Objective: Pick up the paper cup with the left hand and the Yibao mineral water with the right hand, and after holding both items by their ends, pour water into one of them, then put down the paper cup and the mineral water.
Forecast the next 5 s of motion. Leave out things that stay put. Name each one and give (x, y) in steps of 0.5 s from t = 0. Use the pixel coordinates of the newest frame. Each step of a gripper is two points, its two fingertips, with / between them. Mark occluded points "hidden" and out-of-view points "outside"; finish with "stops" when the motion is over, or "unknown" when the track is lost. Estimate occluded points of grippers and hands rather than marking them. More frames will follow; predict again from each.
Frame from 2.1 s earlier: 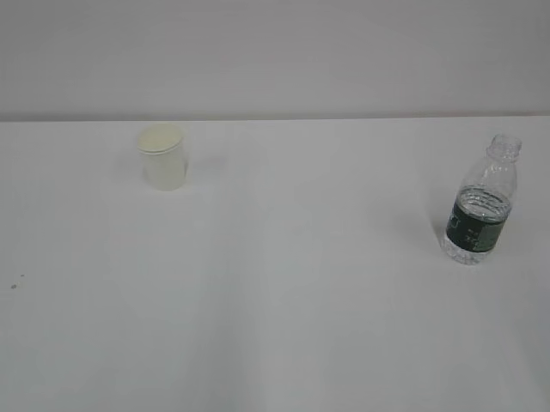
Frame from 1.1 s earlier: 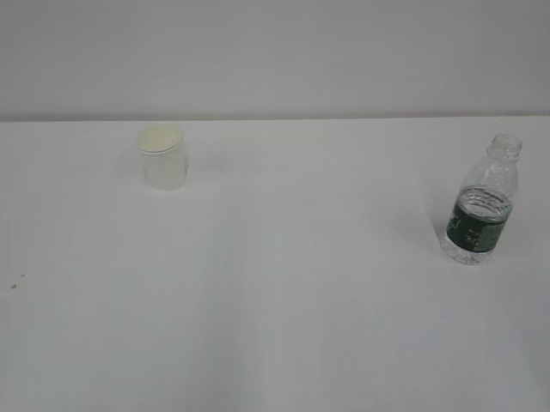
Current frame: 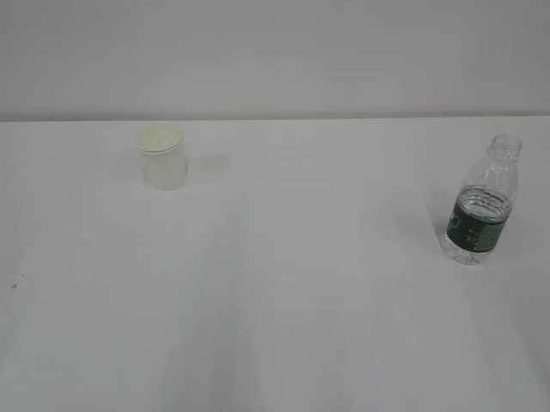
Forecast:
robot's left gripper: outside outside outside outside outside outside outside outside outside (11, 113)/(45, 121) (22, 116)/(55, 124)

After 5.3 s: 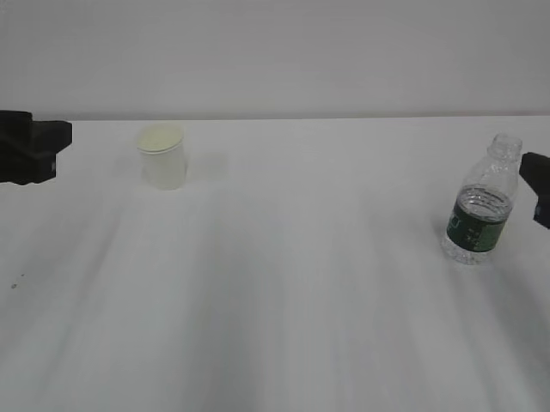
robot's left gripper: (35, 121)/(67, 128) (35, 104)/(67, 110) (37, 104)/(69, 111) (37, 104)/(69, 111) (37, 104)/(69, 111) (37, 104)/(69, 111) (37, 104)/(69, 111) (38, 103)/(69, 110) (38, 103)/(69, 110) (39, 102)/(69, 110) (38, 95)/(69, 102)
robot's right gripper: (524, 169)/outside (502, 203)/(543, 195) (513, 243)/outside (493, 281)/(532, 275) (497, 251)/(536, 247) (487, 245)/(540, 239) (488, 245)/(540, 240) (476, 250)/(533, 245) (463, 242)/(517, 237) (453, 238)/(504, 234) (451, 230)/(501, 227)

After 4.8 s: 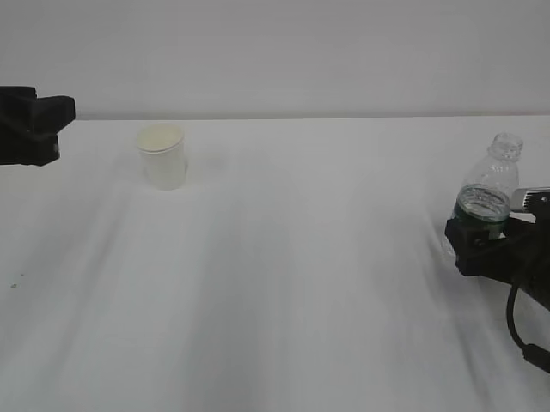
robot's right gripper: (452, 230)/(503, 227) (446, 229)/(496, 227) (448, 222)/(497, 221) (447, 227)/(493, 226) (447, 227)/(492, 226) (444, 227)/(491, 226) (447, 212)/(494, 212) (447, 213)/(494, 212) (447, 213)/(494, 212) (448, 214)/(490, 212) (449, 214)/(489, 212)

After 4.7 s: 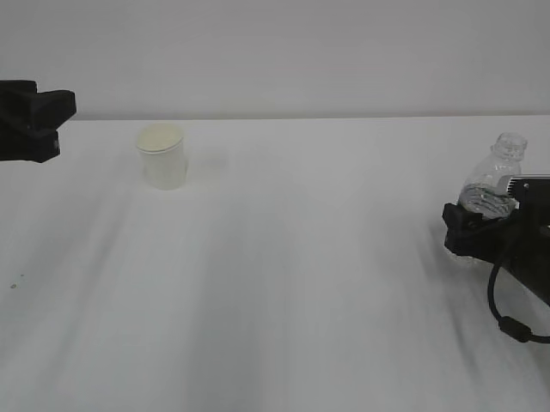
clear water bottle with green label: (486, 202) (486, 202) (487, 201) (487, 201) (483, 199) (472, 196) (473, 203) (483, 199) (490, 190) (491, 183) (489, 173)
robot's right gripper: (449, 214)/(489, 212) (450, 214)/(489, 212) (451, 214)/(486, 212) (453, 214)/(484, 213) (447, 215)/(478, 213) (443, 207)/(473, 203) (437, 221)/(467, 214) (447, 219)/(479, 211) (452, 206)/(485, 198) (454, 206)/(487, 199) (453, 188)/(485, 180)

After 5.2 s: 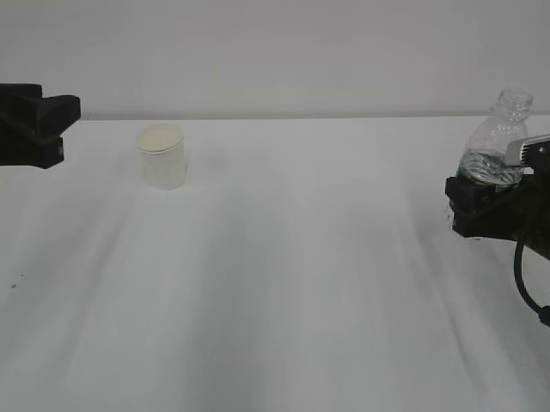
robot's left gripper: (47, 100)/(77, 109) (93, 124)/(119, 132) (117, 144)/(148, 152) (107, 170)/(139, 177) (102, 194)/(135, 200) (113, 187)/(146, 194) (123, 175)/(158, 185) (134, 168)/(169, 179) (135, 163)/(171, 173) (141, 154)/(176, 164) (145, 148)/(179, 157)

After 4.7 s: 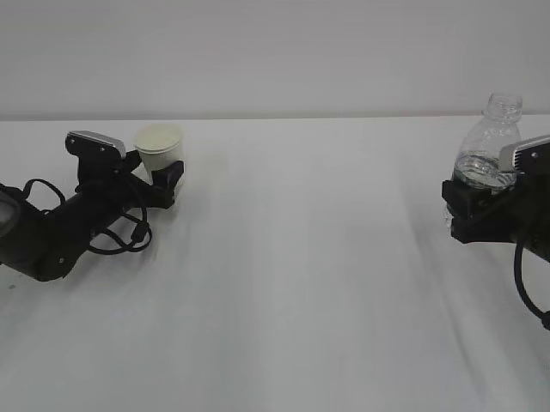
white paper cup: (162, 157) (162, 155) (161, 154) (161, 153) (159, 148) (152, 147) (143, 133) (138, 125) (141, 119) (141, 136) (142, 165)
clear water bottle with green label: (483, 172) (483, 172) (483, 172) (483, 172) (483, 172) (483, 172) (482, 172) (481, 171) (480, 167) (486, 158) (488, 155)
robot's left gripper: (144, 157)/(178, 166) (148, 150)/(181, 159) (150, 150)/(182, 159) (149, 150)/(181, 159) (152, 147)/(178, 154) (145, 148)/(170, 155) (139, 130)/(164, 137) (133, 123)/(159, 132) (143, 123)/(168, 133) (139, 119)/(163, 131) (152, 173)/(171, 193)
robot's right gripper: (448, 191)/(480, 181) (448, 191)/(480, 181) (448, 191)/(480, 181) (448, 191)/(480, 181) (448, 191)/(480, 181) (448, 191)/(480, 181) (448, 192)/(480, 181) (443, 196)/(475, 186) (443, 190)/(475, 177) (450, 176)/(482, 163) (452, 178)/(485, 165)

